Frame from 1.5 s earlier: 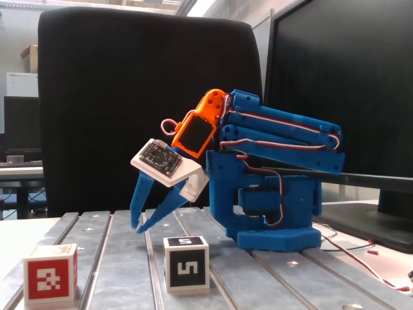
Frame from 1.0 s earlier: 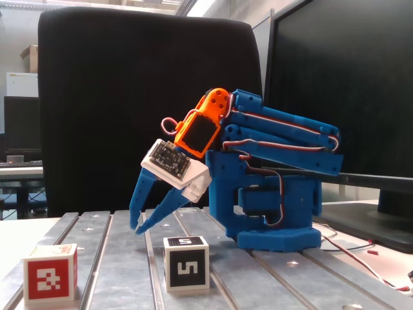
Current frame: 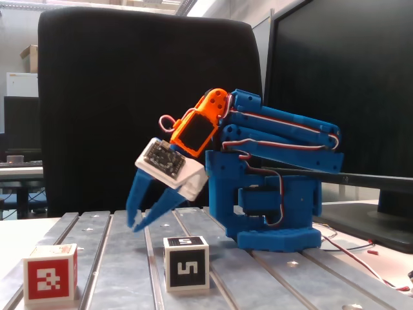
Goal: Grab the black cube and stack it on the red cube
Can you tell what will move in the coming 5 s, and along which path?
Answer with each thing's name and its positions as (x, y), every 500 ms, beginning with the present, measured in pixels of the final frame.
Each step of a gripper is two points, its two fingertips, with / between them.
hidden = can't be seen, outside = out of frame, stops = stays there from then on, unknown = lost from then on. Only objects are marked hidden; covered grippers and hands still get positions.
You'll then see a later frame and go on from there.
gripper: (127, 227)/(127, 227) (115, 217)/(115, 217) (115, 198)/(115, 198) (106, 184)/(106, 184) (138, 193)/(138, 193) (176, 206)/(176, 206) (199, 223)/(199, 223) (204, 234)/(204, 234) (207, 235)/(207, 235) (208, 239)/(175, 239) (209, 240)/(163, 241)

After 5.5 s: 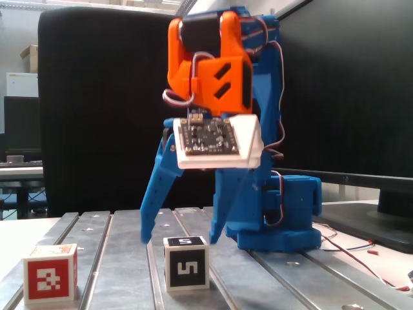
black cube with white markers: (187, 263) (187, 263) (187, 263) (187, 263) (186, 263) (186, 263) (186, 262) (186, 255) (170, 232) (129, 214) (82, 198)
gripper: (209, 249)/(163, 250) (210, 276)/(164, 277) (215, 277)/(169, 278) (214, 277)/(168, 278) (206, 275)/(160, 276) (204, 275)/(158, 276) (204, 275)/(173, 276) (205, 272)/(174, 273) (189, 250)/(158, 250) (140, 210)/(108, 208) (97, 212)/(63, 211)

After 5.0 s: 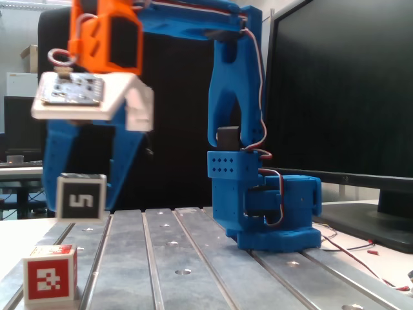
black cube with white markers: (82, 198) (65, 210) (56, 215) (53, 216) (53, 218) (54, 229) stops
gripper: (97, 212)/(63, 211) (80, 223)/(44, 225) (77, 229)/(41, 230) (72, 230)/(36, 231) (76, 240)/(39, 242) (75, 244)/(38, 246) (74, 244)/(37, 246) (76, 235)/(12, 239) (85, 201)/(22, 206) (93, 181)/(44, 185) (109, 195)/(76, 193)

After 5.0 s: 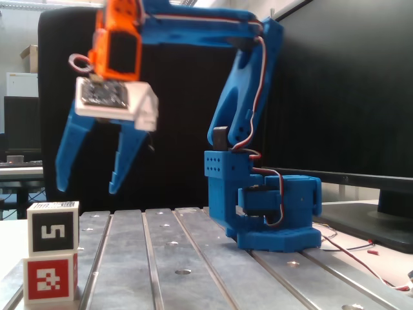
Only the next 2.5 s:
gripper: (109, 195)/(76, 193) (117, 209)/(102, 205) (116, 213)/(115, 213) (116, 217)/(116, 217) (124, 224)/(124, 224) (134, 231)/(134, 230)

